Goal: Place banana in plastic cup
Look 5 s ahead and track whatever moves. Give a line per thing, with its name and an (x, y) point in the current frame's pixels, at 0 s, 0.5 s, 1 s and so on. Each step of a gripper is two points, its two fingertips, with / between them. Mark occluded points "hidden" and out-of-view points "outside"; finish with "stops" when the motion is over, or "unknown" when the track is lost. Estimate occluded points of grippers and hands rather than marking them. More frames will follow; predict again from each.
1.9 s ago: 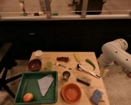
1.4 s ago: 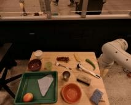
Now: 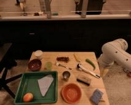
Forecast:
robot's right gripper: (101, 76)/(97, 61) (101, 76)/(97, 61) (101, 76)/(97, 61) (101, 76)/(97, 61) (100, 76)/(97, 62) (93, 75)/(91, 61) (86, 70)/(90, 59) (84, 69)/(91, 59) (82, 67)/(91, 60) (79, 64)/(88, 58) (76, 63)/(85, 57)

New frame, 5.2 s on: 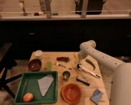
yellow banana: (77, 58) (77, 58) (77, 58) (77, 58) (77, 58) (77, 58) (75, 57) (70, 56) (64, 58) (62, 58) (58, 60)
robot's right gripper: (74, 63)/(83, 57) (72, 62)/(80, 56) (73, 63)/(81, 58) (77, 62)/(80, 60) (79, 61)/(79, 61) (79, 61)/(79, 61) (79, 60)/(79, 59) (74, 59)/(74, 59) (69, 61)/(69, 60) (69, 61)/(69, 60) (62, 62)/(63, 62)

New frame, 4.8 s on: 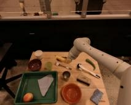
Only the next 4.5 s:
yellow banana: (61, 59) (54, 61) (50, 62) (47, 63) (45, 64) stops
robot's right gripper: (66, 62)/(66, 61) (58, 64)/(58, 63) (55, 64)/(55, 64) (51, 65)/(51, 65) (50, 65)/(50, 64) (50, 65)/(50, 64) (50, 65)/(50, 64) (50, 65)/(50, 64) (50, 65)/(50, 64) (50, 68)/(50, 62)

